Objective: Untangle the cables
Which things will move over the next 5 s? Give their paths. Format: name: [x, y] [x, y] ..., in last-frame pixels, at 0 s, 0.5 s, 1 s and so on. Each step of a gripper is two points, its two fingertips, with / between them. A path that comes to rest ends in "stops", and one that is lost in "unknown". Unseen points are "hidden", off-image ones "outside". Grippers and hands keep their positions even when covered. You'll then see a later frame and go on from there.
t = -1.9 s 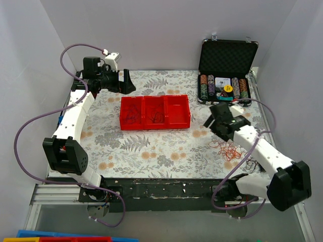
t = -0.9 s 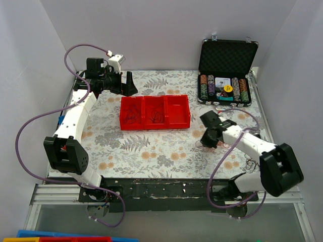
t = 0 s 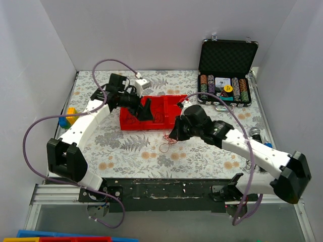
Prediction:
thin orange cable: [168, 141] [165, 143] [161, 144] [160, 143] [162, 142] [166, 141] [162, 126] [159, 125] [161, 122] [160, 120] [161, 118]
thin red cable: [169, 140] [165, 142] [162, 142] [161, 141] [165, 144] [170, 149] [165, 134] [160, 132] [164, 128] [160, 125] [162, 125]
robot's left gripper: [144, 109]/[153, 118] [156, 126]/[157, 140] [155, 129]/[154, 145] [153, 137]/[153, 139] [152, 138]/[152, 139] [153, 126]/[153, 127] [154, 114]/[154, 115] [154, 112]/[155, 113] [155, 109]/[155, 110] [155, 107]/[155, 108] [155, 102]/[155, 103]
robot's right gripper: [170, 136]/[170, 136] [165, 137]/[165, 137] [163, 139]/[163, 139] [162, 138]/[162, 138] [168, 139]/[168, 139] [183, 153]/[183, 153] [184, 156]/[189, 155] [172, 142]/[181, 136] [167, 136]/[175, 130] [168, 130]/[168, 130] [166, 144]/[174, 137]

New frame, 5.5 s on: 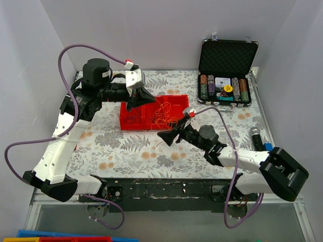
thin orange cable: [163, 115] [161, 102] [158, 88] [157, 75] [143, 79] [127, 84] [145, 85] [146, 92] [147, 95] stops
thin red cable: [164, 123] [164, 117] [164, 111] [173, 119] [166, 123] [163, 127] [181, 126] [165, 125] [159, 126] [161, 128] [163, 131]
robot's left gripper: [156, 99]/[156, 100] [156, 94]/[156, 95] [147, 63]/[147, 64] [113, 9]/[114, 10] outside outside outside [123, 35]/[124, 36] [123, 37]/[124, 38] [121, 36]/[123, 37] [118, 33]/[119, 34]
robot's right gripper: [158, 132]/[167, 123] [157, 126]/[158, 125] [165, 136]/[165, 136] [184, 148]/[184, 148] [194, 150]/[194, 150] [198, 150]/[198, 150] [208, 152]/[209, 153] [184, 139]/[196, 135] [157, 133]/[167, 123] [149, 138]/[157, 128] [149, 133]/[152, 130]

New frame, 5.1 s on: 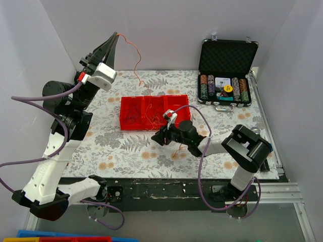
thin orange cable: [146, 96] [145, 89] [140, 77] [136, 73] [135, 74] [144, 101] [154, 143] [148, 155] [146, 155] [143, 155] [139, 154]
thin red cable: [163, 132] [168, 132] [176, 135] [183, 138] [187, 140] [192, 144] [193, 150] [189, 151] [188, 152] [187, 153] [191, 151]
robot's left gripper: [117, 32]/[118, 33] [111, 27]/[113, 28] outside outside outside [102, 52]/[104, 53] [140, 122]/[140, 141] [163, 133]/[160, 153] [173, 135]/[173, 153] [178, 140]/[177, 150] [177, 146]/[177, 147]
robot's right gripper: [151, 137]/[155, 133] [156, 135]/[156, 135] [176, 149]/[176, 149] [184, 151]/[184, 151] [186, 150]/[186, 150] [187, 143]/[187, 143] [176, 139]/[176, 139] [171, 144]/[171, 144] [169, 146]/[169, 146] stops

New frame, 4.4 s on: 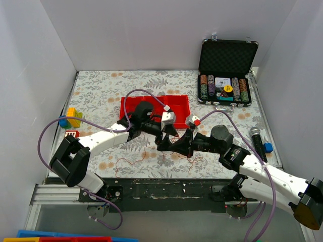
thin orange cable: [144, 155] [140, 154] [136, 153] [133, 152] [133, 148] [134, 143] stops
thin red cable: [187, 153] [190, 151] [194, 150] [197, 147] [197, 150] [199, 153] [199, 152] [198, 149] [177, 99] [176, 109] [177, 113]
robot's left gripper: [179, 137]/[177, 151] [178, 146]/[177, 147] [167, 129]/[167, 130] [151, 132]/[151, 133] [153, 118]/[153, 119] [152, 110]/[153, 111] [151, 111]/[152, 111] stops
robot's right gripper: [168, 147]/[168, 147] [168, 145]/[168, 145] [180, 139]/[180, 139] [191, 124]/[191, 124] [194, 130]/[194, 130] [197, 157]/[205, 154] [197, 163]/[206, 160] [197, 154]/[197, 154] [177, 105]/[177, 105] [174, 115]/[174, 115] [168, 110]/[176, 108]

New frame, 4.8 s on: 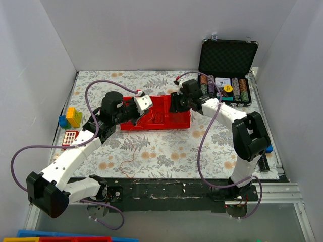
thin orange cable: [134, 143] [134, 141] [155, 120] [157, 118] [158, 116] [164, 107] [170, 105] [171, 107] [177, 105] [177, 109] [177, 113]
robot's left gripper: [149, 111]/[150, 112] [151, 105]/[151, 106] [164, 89]/[164, 89] [168, 92]/[168, 93] [169, 90]/[169, 91] [163, 95]/[164, 96] [171, 98]/[171, 99] [177, 96]/[178, 96] [192, 84]/[193, 84] [195, 86]/[195, 87] [183, 106]/[184, 107]
robot's right gripper: [169, 111]/[175, 110] [167, 119]/[177, 114] [162, 134]/[168, 125] [153, 131]/[163, 120] [155, 128]/[158, 125] [177, 101]/[177, 101] [182, 99]/[182, 99] [184, 97]/[194, 97] [211, 99]/[222, 102] [219, 107]/[231, 111] [223, 113]/[235, 118]

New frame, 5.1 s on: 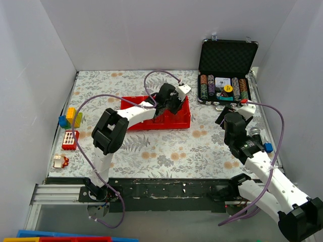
robot's left gripper: [180, 107]/[182, 108] [174, 94]/[183, 105] [173, 120]/[175, 134] [171, 130]/[169, 140] [176, 129]/[174, 135] [176, 132]/[175, 133] [187, 110]/[187, 111] [182, 110]/[182, 110] [181, 101]/[181, 113] [183, 84]/[187, 103] [178, 82]/[184, 102]
robot's right gripper: [223, 114]/[236, 119] [225, 119]/[239, 126] [225, 125]/[239, 134] [224, 124]/[237, 132] [222, 124]/[235, 132] [223, 124]/[235, 132] [224, 124]/[236, 131] [226, 126]/[238, 134] [227, 128]/[241, 137] [233, 133]/[247, 143] [243, 142]/[254, 153]

